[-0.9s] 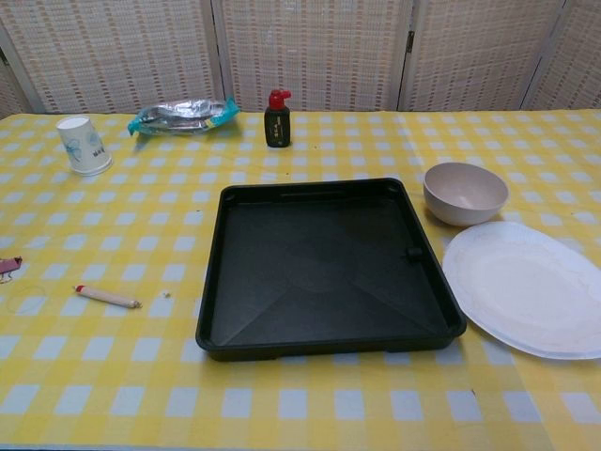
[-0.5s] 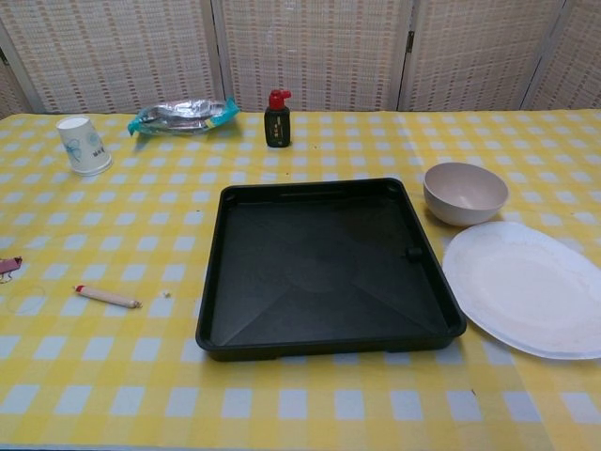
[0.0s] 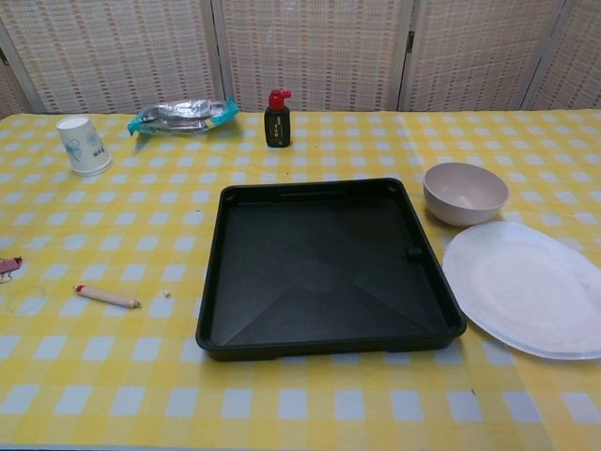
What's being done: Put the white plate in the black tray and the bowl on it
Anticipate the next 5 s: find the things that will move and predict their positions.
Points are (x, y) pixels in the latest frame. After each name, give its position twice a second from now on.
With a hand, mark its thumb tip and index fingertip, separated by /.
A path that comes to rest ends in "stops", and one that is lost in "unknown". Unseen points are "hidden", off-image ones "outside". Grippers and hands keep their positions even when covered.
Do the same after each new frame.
white paper plate: (533, 289) (533, 289) (533, 289) (532, 287) (537, 259) (521, 175) (396, 175) (323, 217) (312, 230) (319, 247) (323, 256)
right robot hand: outside outside outside (599, 348)/(593, 321) outside (593, 195)/(598, 183) (457, 209)/(462, 199) (374, 243)/(371, 232) (358, 252)/(319, 188) (393, 276)/(327, 202) (441, 251)/(380, 171)

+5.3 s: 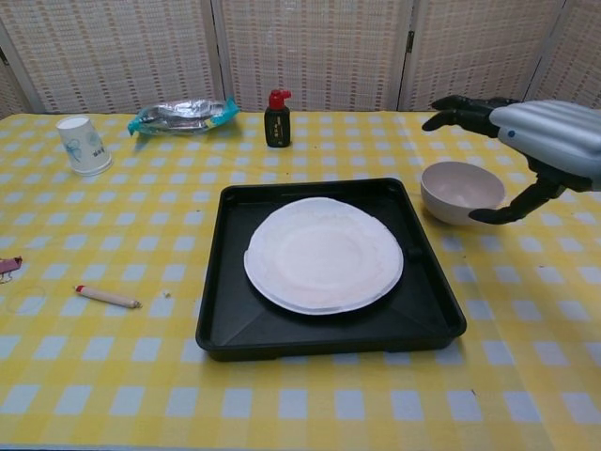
beige bowl: (463, 193) (463, 193) (457, 189) (440, 190) (395, 199) (343, 211) (320, 221) (317, 229) (327, 232) stops
right robot hand: (471, 215)/(424, 128) (489, 216)/(460, 170) (475, 211)/(462, 195) (461, 176)/(453, 185) (424, 136)/(414, 165) (371, 155)/(361, 181) (351, 179)/(340, 199) (365, 214)/(337, 197) (397, 237)/(352, 167) outside outside

